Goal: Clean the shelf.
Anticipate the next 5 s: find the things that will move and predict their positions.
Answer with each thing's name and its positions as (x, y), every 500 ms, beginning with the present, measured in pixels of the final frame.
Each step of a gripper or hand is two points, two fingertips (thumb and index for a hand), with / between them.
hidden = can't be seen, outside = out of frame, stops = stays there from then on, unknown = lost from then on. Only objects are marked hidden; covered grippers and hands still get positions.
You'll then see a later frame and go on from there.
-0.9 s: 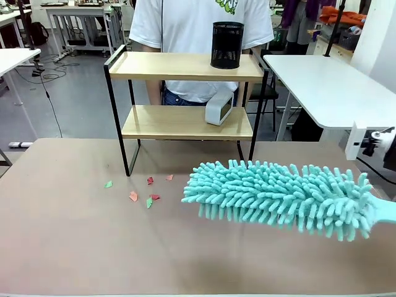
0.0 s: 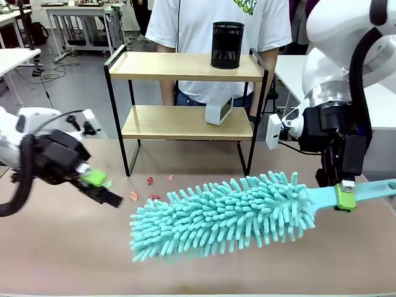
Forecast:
turquoise microfiber duster: (249, 213) (243, 211) (237, 209) (231, 207) (231, 209) (232, 210) (231, 211) (229, 210) (226, 210) (179, 161) (60, 56)
robot's left gripper: (106, 185)/(124, 204) (125, 187)/(139, 207) (151, 188)/(164, 210) (161, 207)/(175, 230) (164, 217)/(176, 239) (168, 229)/(176, 243) (173, 237)/(178, 245) (175, 240)/(177, 244) (175, 239)/(177, 242) (128, 204)/(132, 208) outside
robot's right gripper: (346, 213)/(349, 211) (348, 208)/(351, 205) (328, 214)/(331, 212) (321, 206)/(324, 204) (321, 205)/(323, 202) (321, 205)/(323, 202) (321, 206)/(324, 203) (319, 207)/(326, 200) (315, 205)/(329, 191) (340, 190)/(368, 166) (374, 191)/outside

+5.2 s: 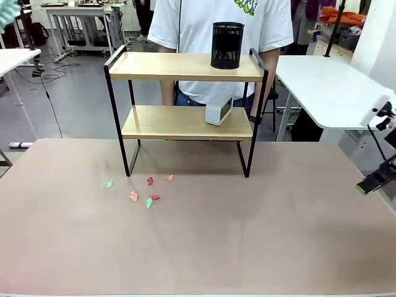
turquoise microfiber duster: (5, 11) (16, 48) (28, 84) (35, 106) (40, 95) (55, 69) (69, 42) (107, 28) (168, 32) (171, 32) (172, 32)
hand on the left: outside outside outside (59, 71)/(60, 81) (72, 73)/(63, 76) (84, 65)/(75, 68) (96, 56)/(87, 61) (127, 59)/(124, 63) (175, 73)/(184, 77) stops
robot's left gripper: outside outside (33, 112)/(36, 118) (33, 113)/(36, 119) (33, 113)/(37, 119) (20, 103)/(39, 131) (22, 104)/(39, 129) (28, 106)/(48, 136) (95, 132)/(104, 163) (92, 132)/(101, 163) (92, 132)/(101, 163)
robot's right gripper: (365, 191)/outside (364, 191)/outside (364, 191)/outside (364, 191)/outside (364, 191)/outside (364, 191)/outside (364, 191)/outside (354, 188)/(387, 159) (260, 166)/(266, 136) (261, 158)/(269, 127) (259, 159)/(268, 129)

